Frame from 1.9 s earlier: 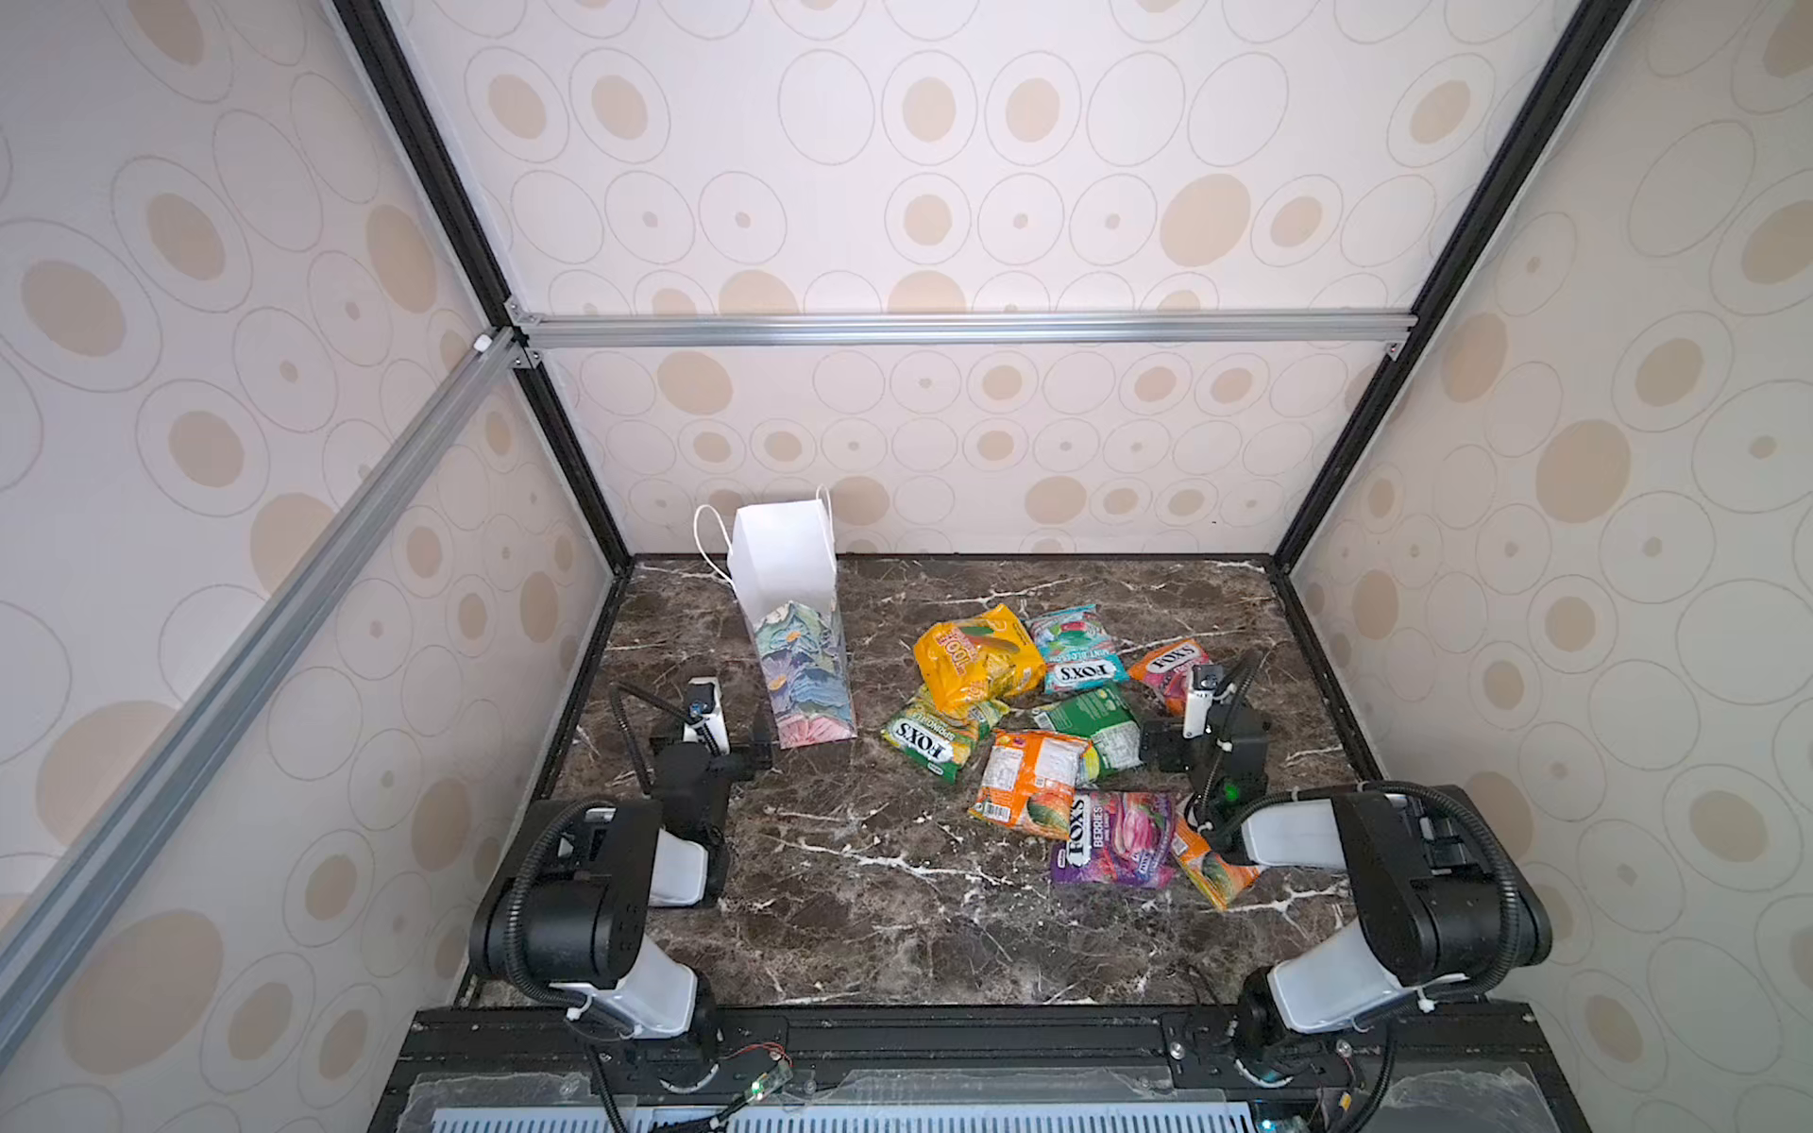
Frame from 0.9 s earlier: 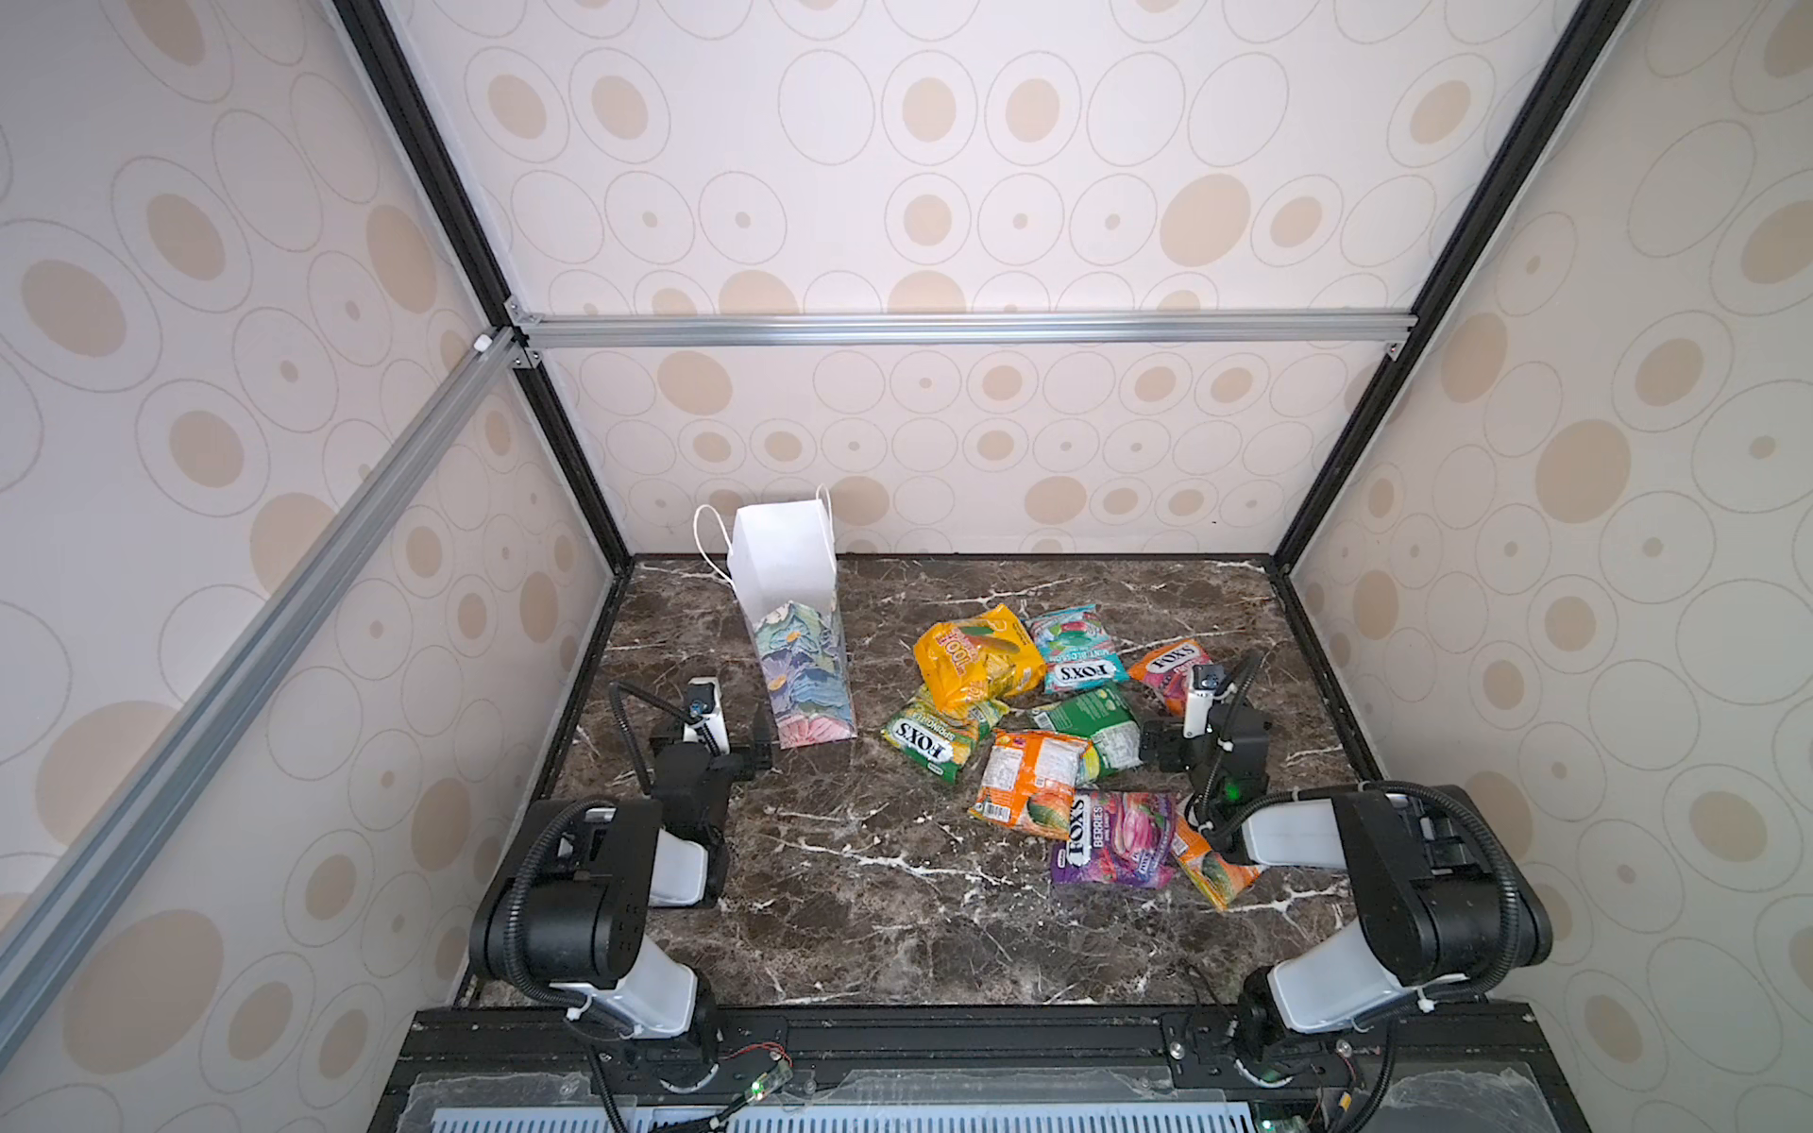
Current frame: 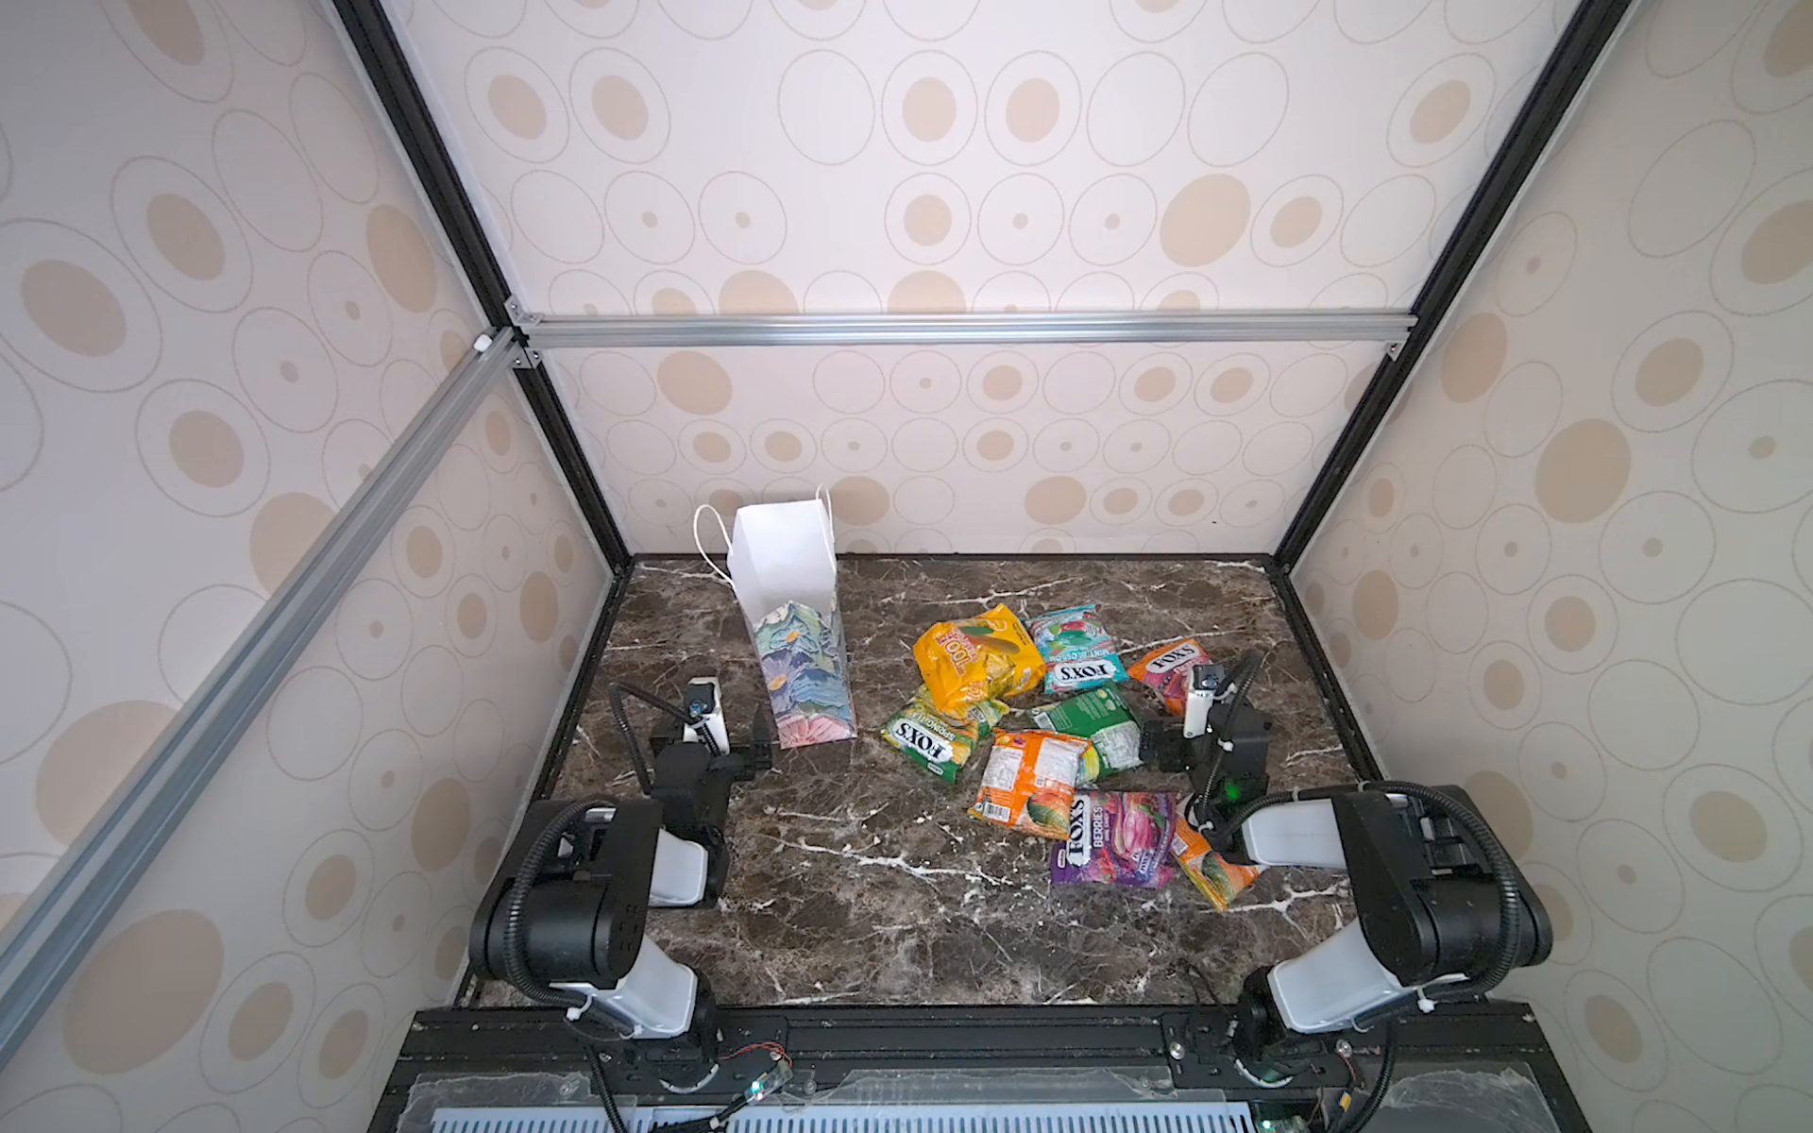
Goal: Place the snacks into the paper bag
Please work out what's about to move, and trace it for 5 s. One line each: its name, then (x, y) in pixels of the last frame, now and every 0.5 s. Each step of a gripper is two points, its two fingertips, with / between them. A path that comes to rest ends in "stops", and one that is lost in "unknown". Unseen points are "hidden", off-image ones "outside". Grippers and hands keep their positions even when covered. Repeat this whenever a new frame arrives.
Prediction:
patterned paper bag: (793, 623) (793, 623) (793, 623) (793, 623) (793, 623) (794, 623) (798, 626) (804, 636) (773, 689) stops
left gripper: (765, 725)/(771, 748) (762, 719)/(768, 741) (712, 631)/(723, 644) (690, 548)/(708, 551) (720, 521)/(739, 520) (730, 521)/(743, 524) (730, 525)/(738, 529) (736, 539)/(742, 547) (746, 602)/(750, 613) (736, 614)/(738, 626) (724, 619)/(726, 630)
right gripper: (1144, 728)/(1142, 751) (1142, 725)/(1139, 748) (1099, 683)/(1104, 711) (1063, 660)/(1074, 696) (1065, 666)/(1078, 712) (1072, 676)/(1084, 724) (1043, 671)/(1054, 715) (915, 629)/(929, 666) (861, 613)/(880, 653) (777, 607)/(809, 651) (783, 606)/(799, 637)

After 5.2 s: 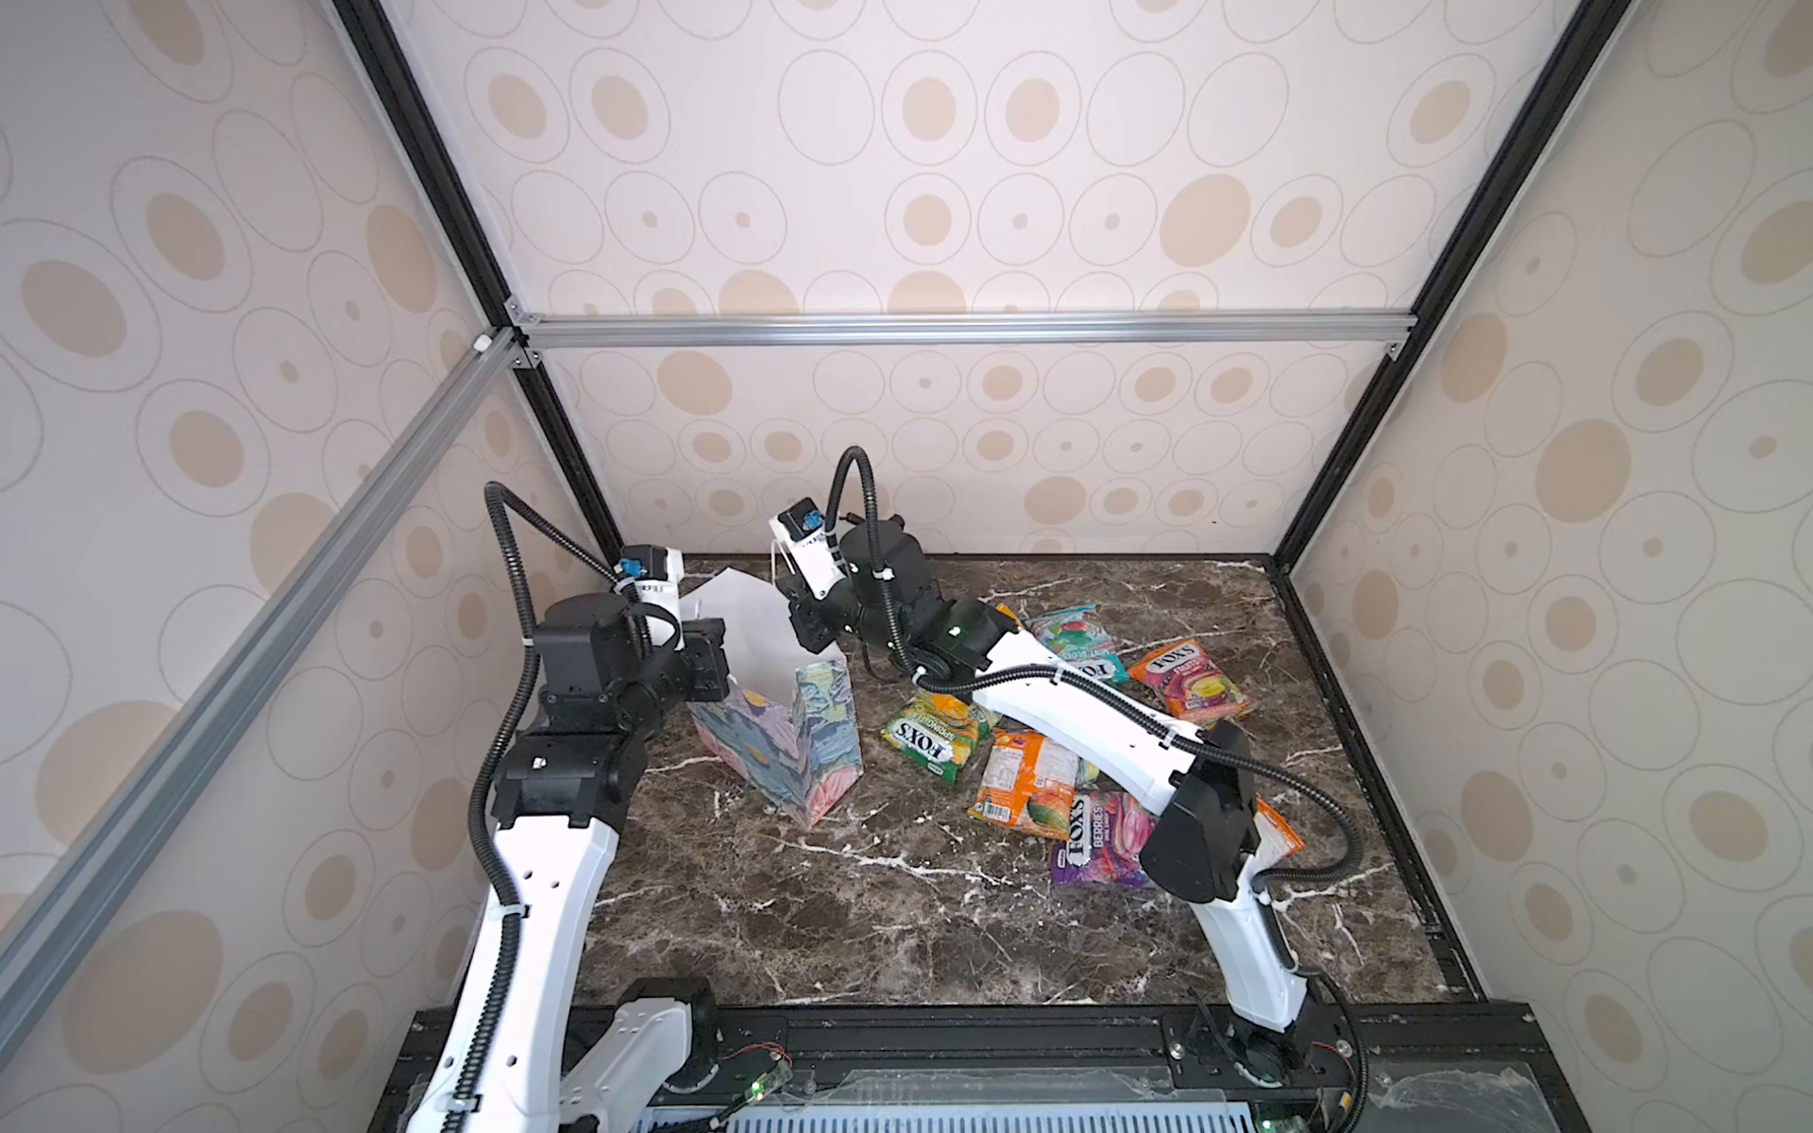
left gripper: (720, 620)/(722, 632) (717, 616)/(722, 627) (723, 617)/(729, 628) (726, 603)/(732, 611) (735, 597)/(741, 606) stops
right gripper: (790, 606)/(799, 632) (819, 627)/(829, 646) (838, 650)/(863, 683) (964, 649)/(994, 699) (1083, 699)/(1088, 744) (1096, 738)/(1098, 782) (1090, 732)/(1094, 778) (1084, 727)/(1090, 775) (1081, 722)/(1087, 767) (1079, 721)/(1084, 759) (1078, 726)/(1082, 752)

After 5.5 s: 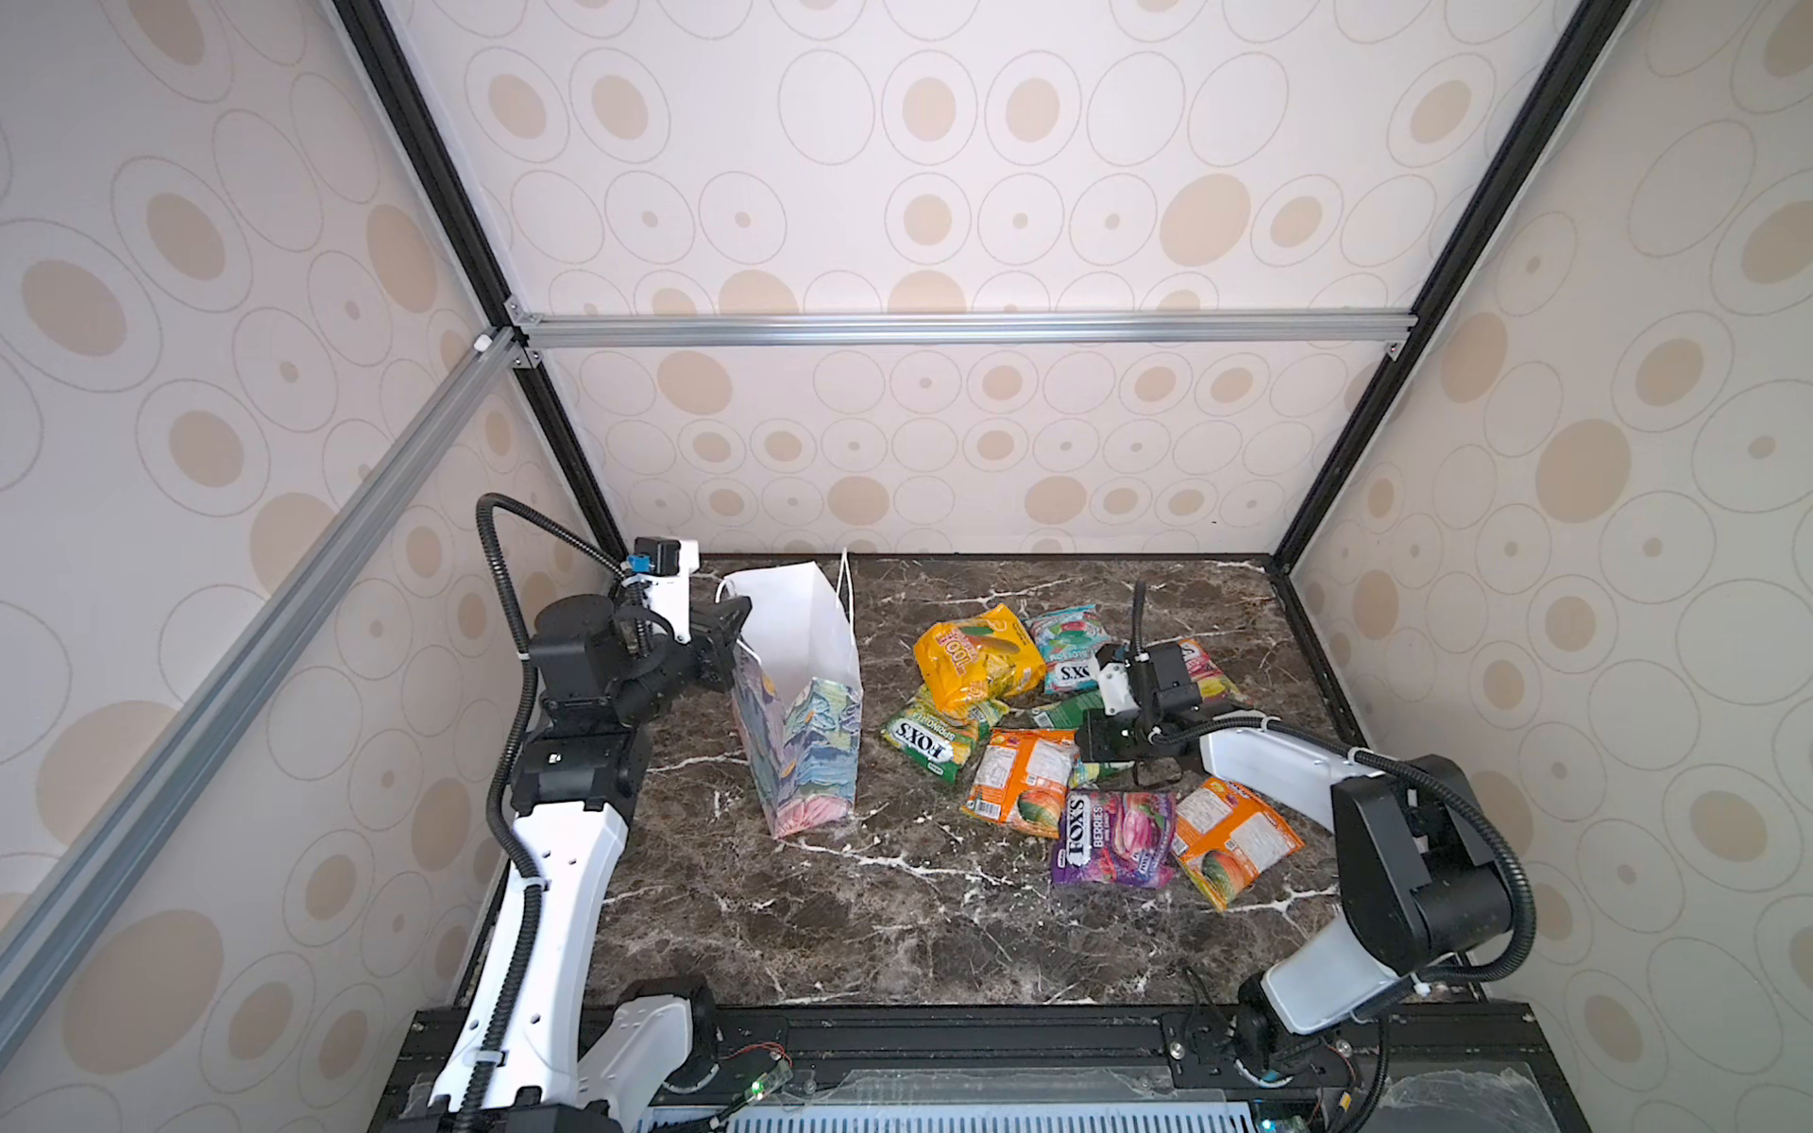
orange snack packet: (1023, 779) (1022, 764) (1035, 743) (1061, 721) (1064, 688) (1054, 635) (1013, 582) (970, 538) (916, 504) (857, 499) (816, 543)
right gripper: (1077, 731)/(1079, 745) (1076, 721)/(1079, 732) (1074, 701)/(1077, 712) (1074, 677)/(1077, 686) (1072, 647)/(1075, 655) (1064, 605)/(1067, 613) (1027, 553)/(1030, 562) (980, 509)/(983, 517) (919, 474)/(922, 483) (857, 467)/(860, 476) (822, 503)/(825, 512)

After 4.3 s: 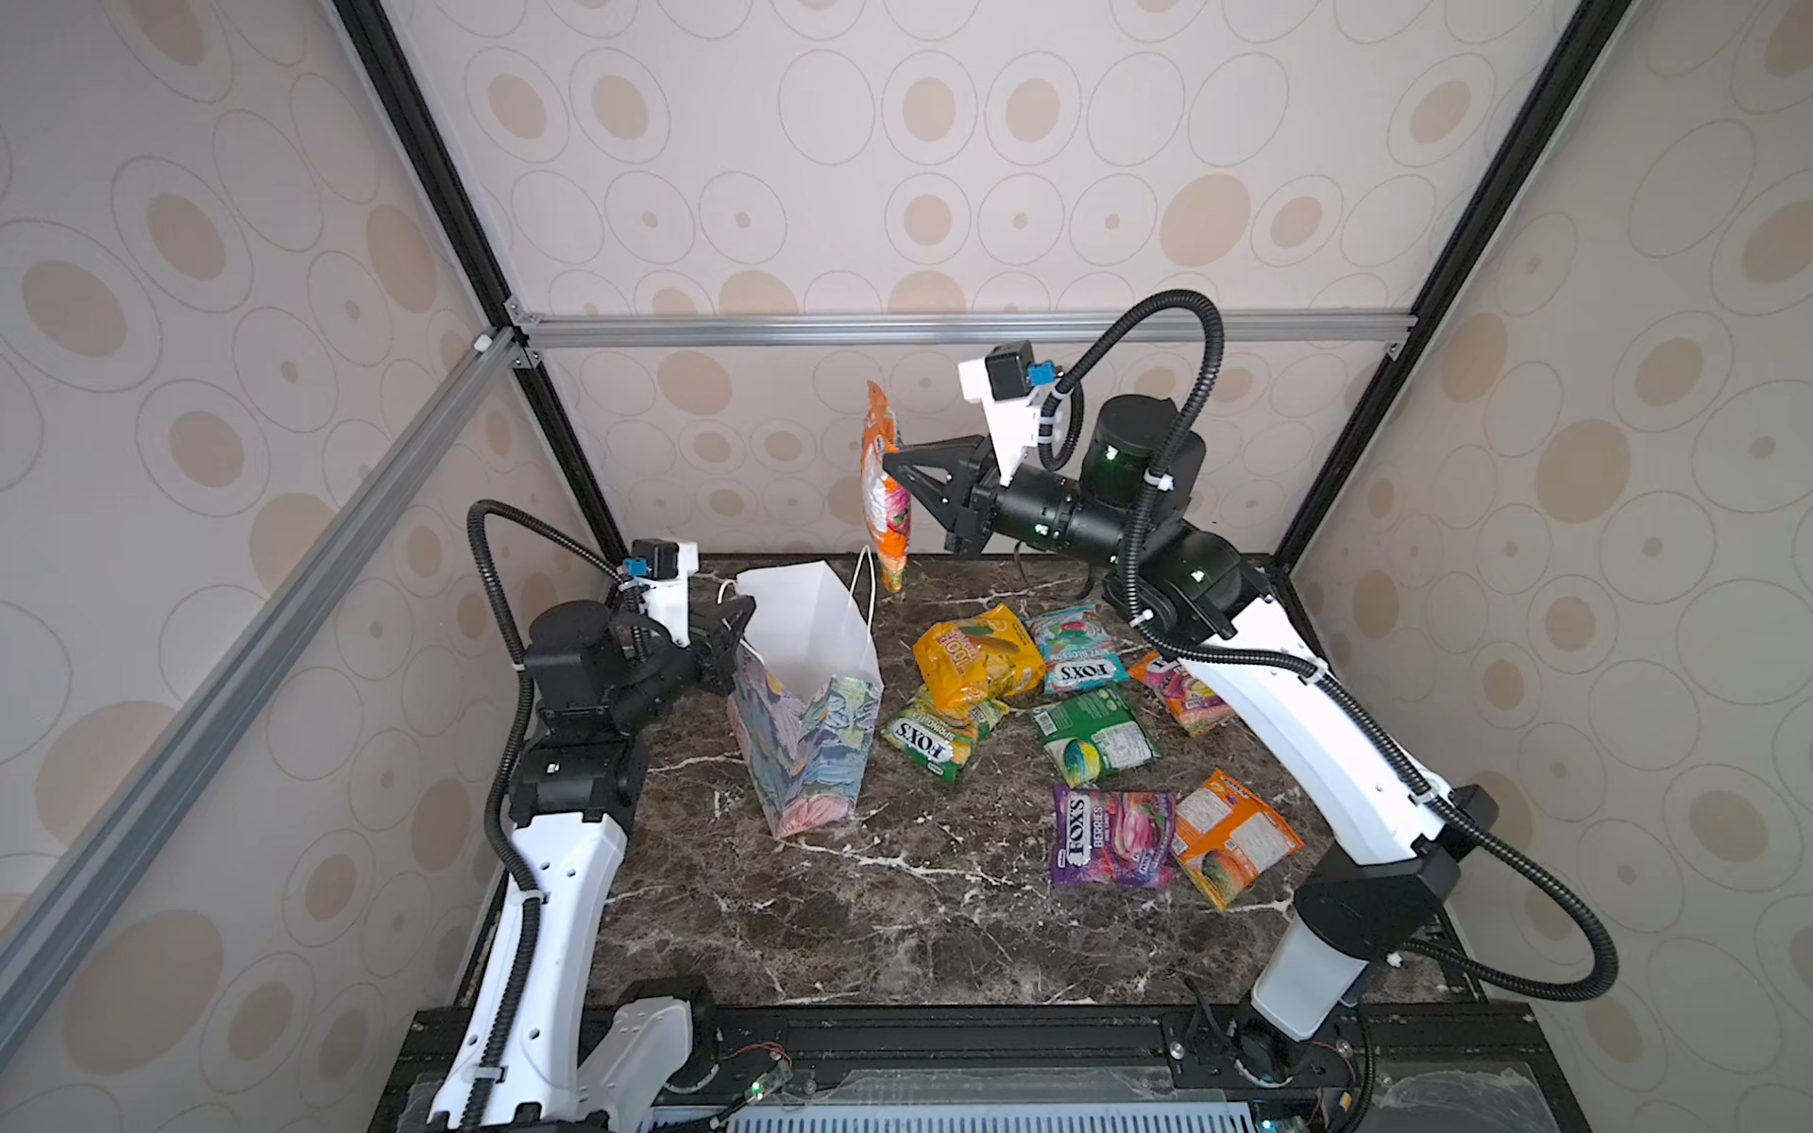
orange snack packet: (884, 487) (828, 514) (806, 575) (825, 612) (829, 626) (822, 637) (815, 694) (813, 717) stops
right gripper: (881, 459)/(884, 467) (832, 479)/(834, 488) (813, 529)/(816, 538) (816, 565)/(818, 573) (820, 582)/(823, 591) (819, 593)/(822, 601) (810, 591)/(811, 601) (834, 584)/(834, 596) (888, 603)/(896, 620) (981, 634)/(1000, 663) (1065, 660)/(1083, 697)

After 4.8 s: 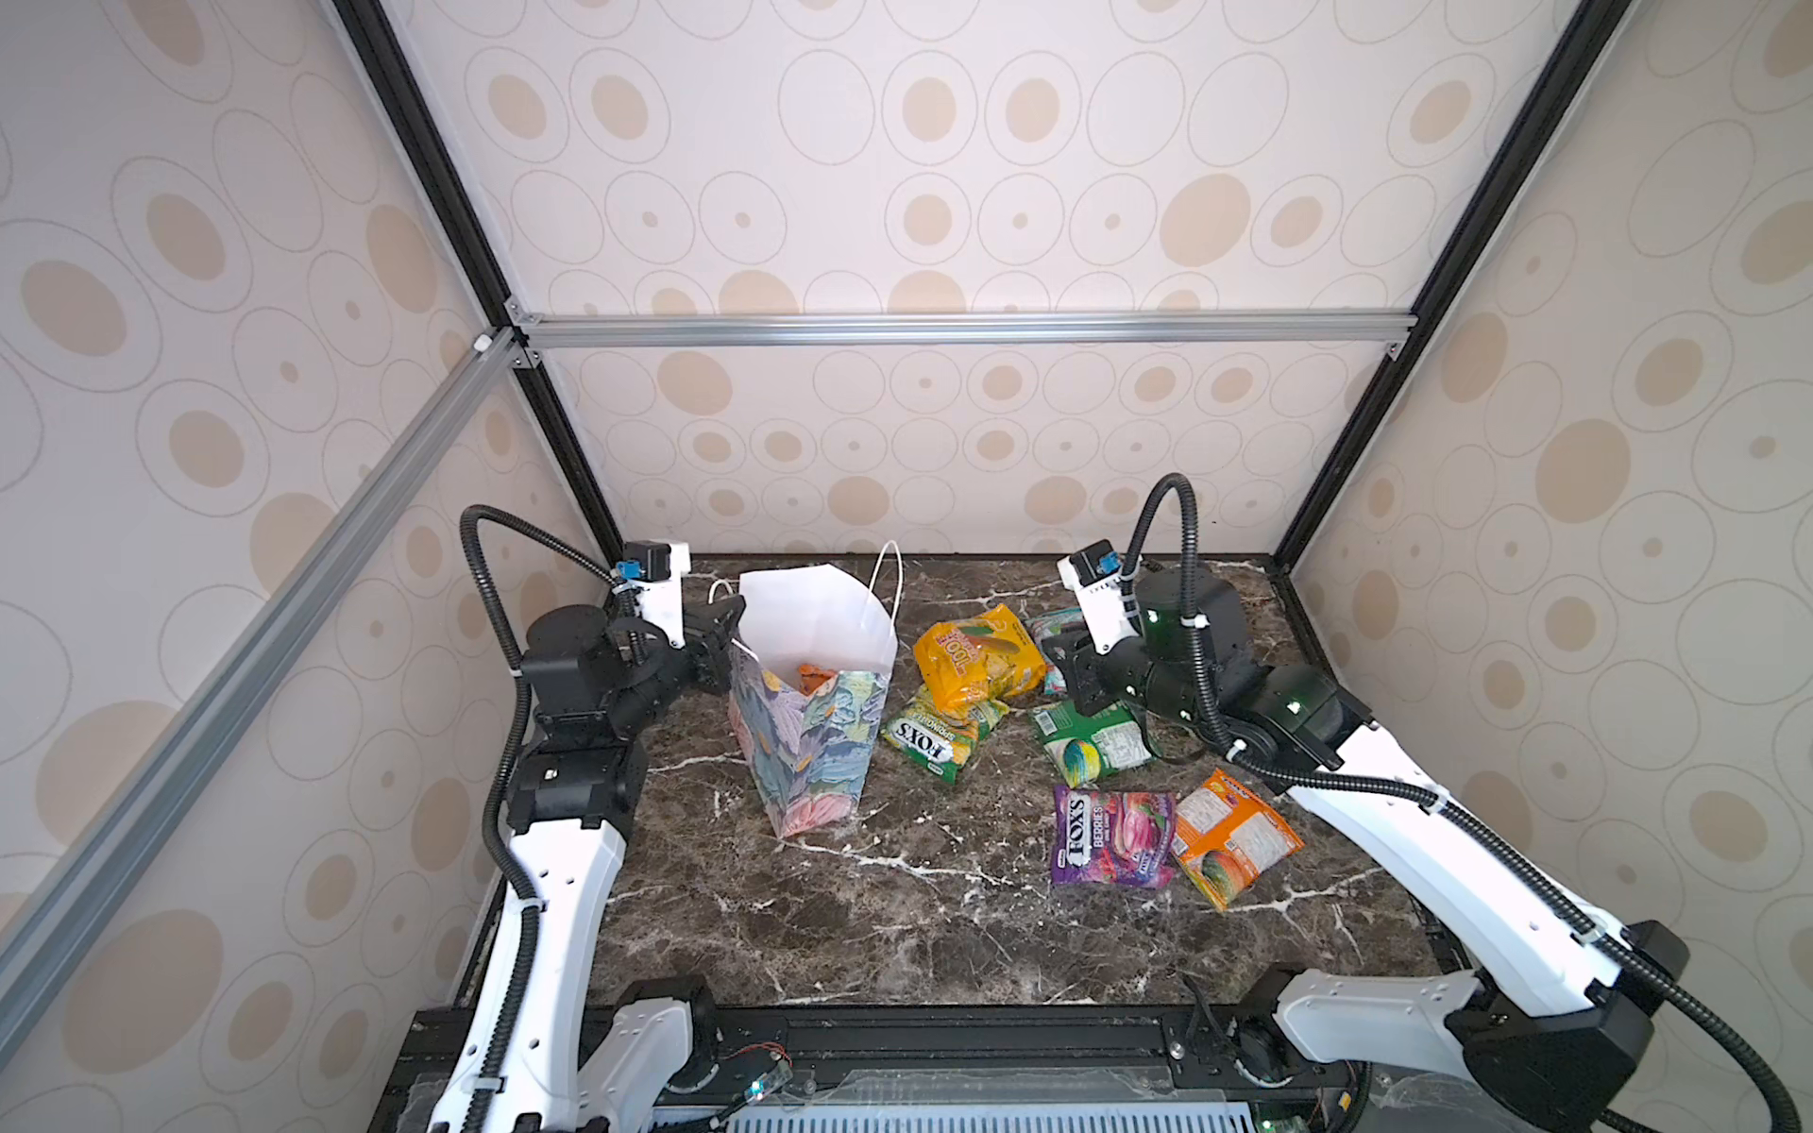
right gripper: (1040, 640)/(1062, 677) (1095, 683)/(1107, 721) (1150, 725)/(1152, 765) (1161, 747)/(1158, 787) (1161, 765)/(1153, 804) (1154, 766)/(1146, 808) (1149, 768)/(1144, 809) (1147, 776)/(1142, 808) (1147, 792)/(1144, 810) stops

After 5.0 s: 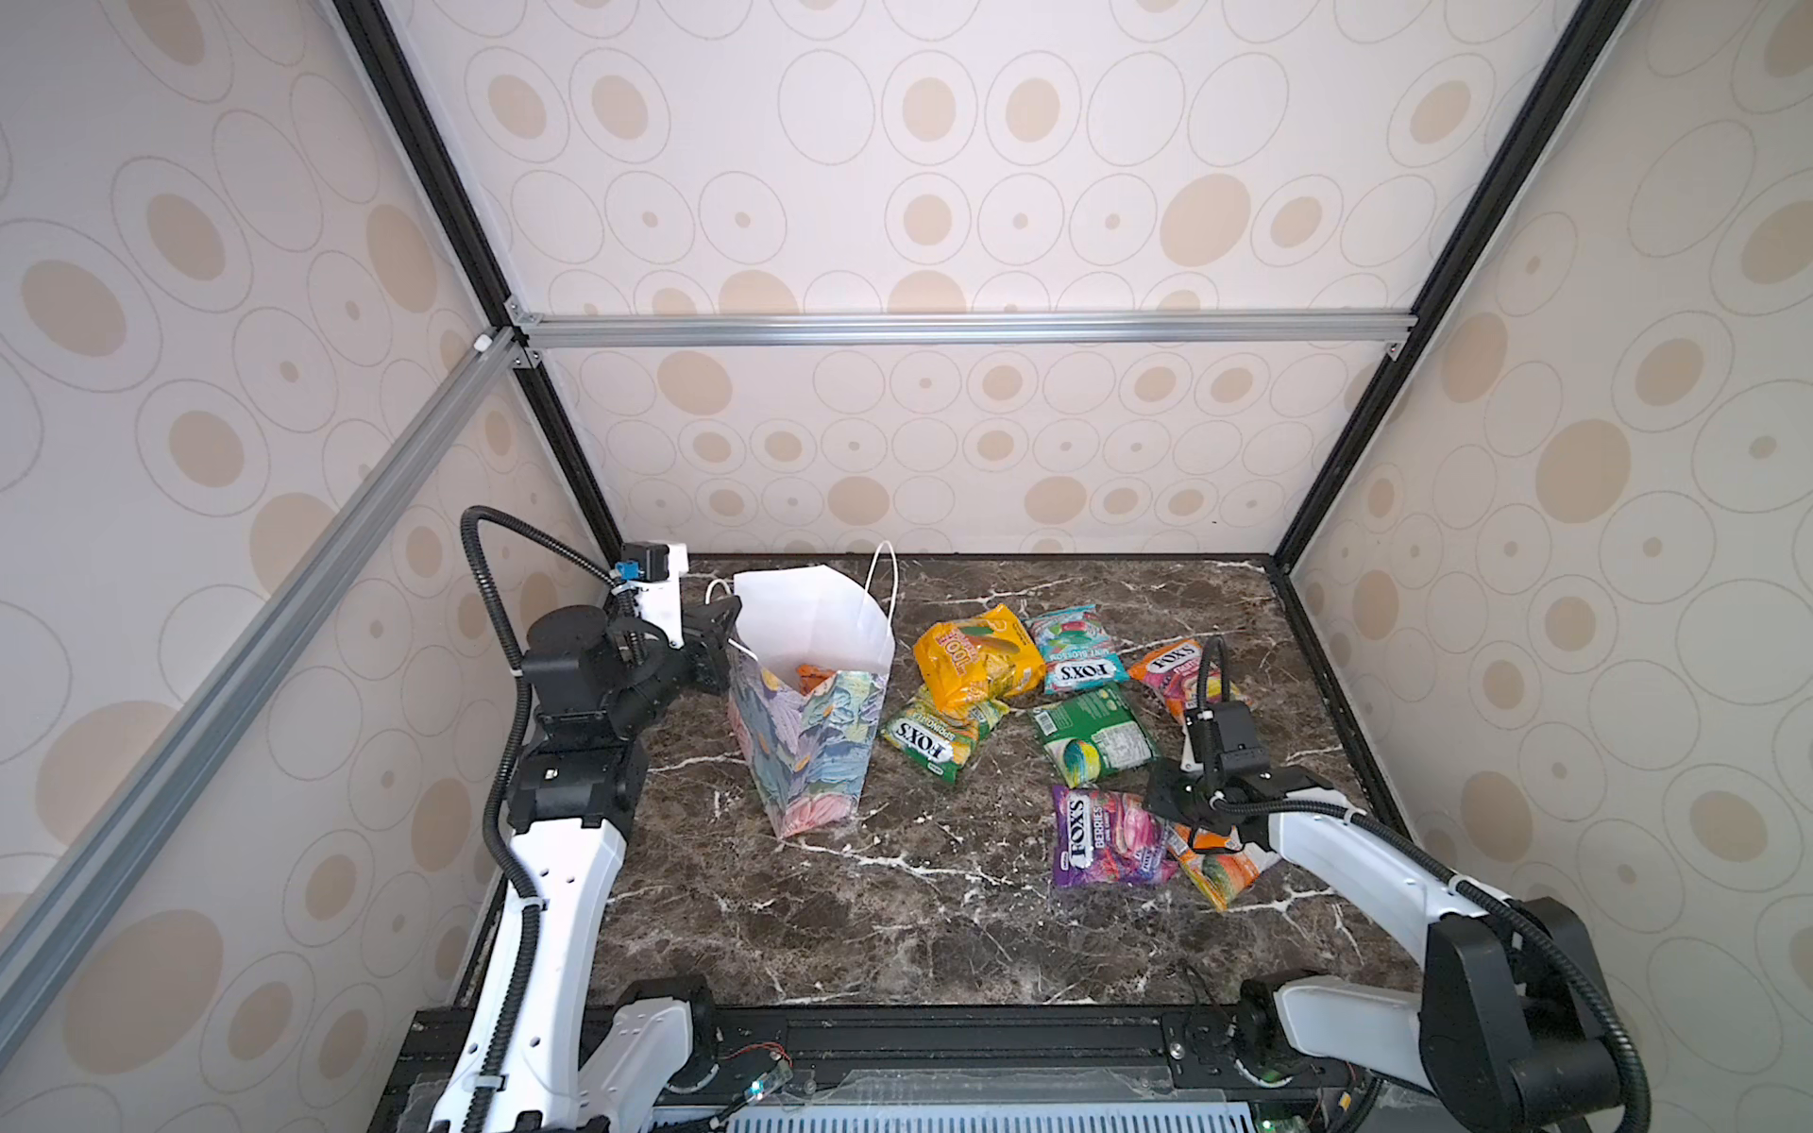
purple Fox's candy packet: (1113, 838) (1120, 834) (1126, 826) (1133, 807) (1133, 790) (1110, 759) (1076, 719) (1042, 682) (1003, 648) (951, 617) (887, 585)
right gripper: (1147, 796)/(1147, 807) (1144, 780)/(1146, 792) (1142, 764)/(1144, 775) (1142, 744)/(1144, 756) (1138, 730)/(1141, 741) (1117, 701)/(1120, 713) (1086, 661)/(1089, 673) (1056, 624)/(1058, 635) (1019, 591)/(1021, 602) (965, 559)/(968, 570) (899, 526)/(902, 537)

